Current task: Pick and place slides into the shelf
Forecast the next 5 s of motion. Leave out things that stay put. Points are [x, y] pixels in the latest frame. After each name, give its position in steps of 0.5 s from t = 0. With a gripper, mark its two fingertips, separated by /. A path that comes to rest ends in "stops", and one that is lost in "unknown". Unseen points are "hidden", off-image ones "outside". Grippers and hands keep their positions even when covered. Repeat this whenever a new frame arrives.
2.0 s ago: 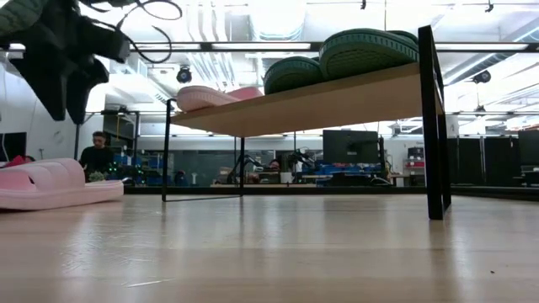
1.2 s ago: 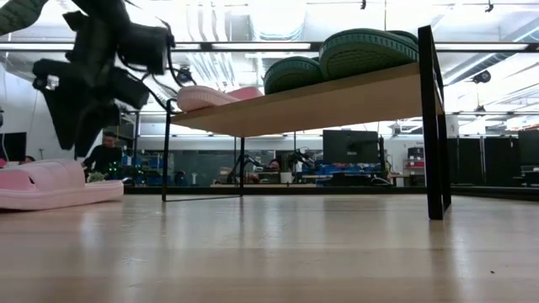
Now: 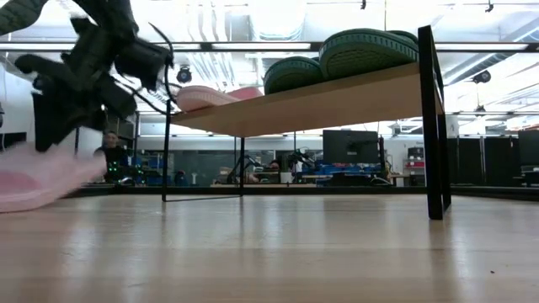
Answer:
pink slide sandal: [40, 175] [84, 115] [127, 56] [168, 21] [189, 16] [188, 15] [182, 13] hidden hidden hidden hidden
robot's left gripper: [43, 153]/[43, 153] [97, 82]/[97, 82] [137, 28]/[137, 28] outside outside outside outside outside outside outside outside

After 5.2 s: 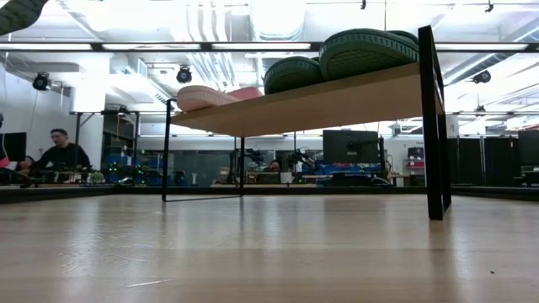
pink slide sandal: hidden hidden hidden hidden hidden hidden hidden [259, 29] [266, 33] [262, 49] [257, 65]
robot's left gripper: outside outside outside outside outside outside outside [231, 12]/[233, 15] [241, 15]/[244, 17] [246, 28]/[249, 30] [250, 59]/[253, 61]

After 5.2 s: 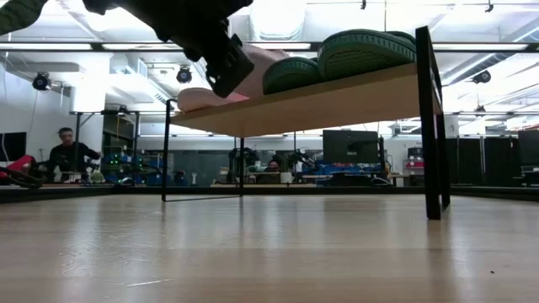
robot's left gripper: [245, 65]/[248, 68] [241, 72]/[243, 76] [246, 82]/[247, 88] [251, 64]/[255, 88] [241, 55]/[237, 80] [232, 5]/[231, 22] [254, 40]/[254, 59] [266, 56]/[265, 73] [262, 58]/[259, 76] [250, 38]/[247, 55] [260, 31]/[256, 35]

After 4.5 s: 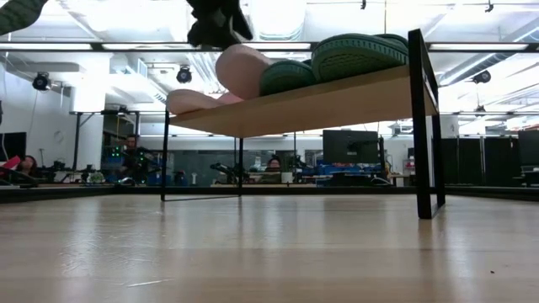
pink slide sandal: [248, 72] [248, 72] [248, 72] [248, 72] [248, 75] [246, 82] [245, 88] stops
robot's left gripper: [250, 38]/[247, 55] [260, 31]/[256, 35] [270, 61]/[266, 67] [279, 72]/[275, 81] [276, 78]/[275, 79] [266, 71]/[266, 71] [259, 85]/[259, 85] [269, 97]/[269, 97] [270, 87]/[265, 97] [261, 61]/[255, 67] [226, 0]/outside

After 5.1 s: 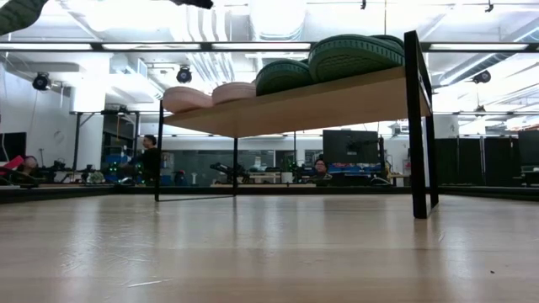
robot's left gripper: [215, 4]/outside [236, 22]/[236, 22] [273, 51]/[273, 51] [283, 71]/[283, 71] [282, 98]/[282, 98] [276, 68]/[276, 68] [281, 77]/[281, 77] [279, 98]/[279, 98] [268, 61]/[268, 61] [273, 89]/[273, 89] [268, 113]/[268, 113]

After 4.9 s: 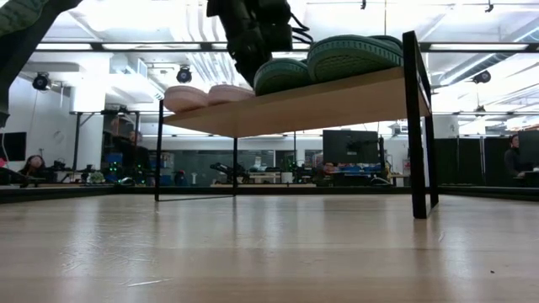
robot's left gripper: [269, 110]/[269, 110] [266, 88]/[266, 88] [263, 41]/[263, 41] [215, 6]/[215, 6] [154, 43]/[154, 43] [118, 43]/[118, 43] [123, 66]/[123, 66] [124, 60]/[124, 60] [124, 70]/[124, 70] [119, 59]/[119, 59] [108, 70]/[108, 70]
robot's right gripper: outside outside outside [381, 0]/outside [383, 19]/[383, 18] [384, 32]/[386, 32] outside [438, 4]/[438, 4] [438, 40]/[438, 40] [457, 48]/[457, 48] [456, 63]/[456, 63]

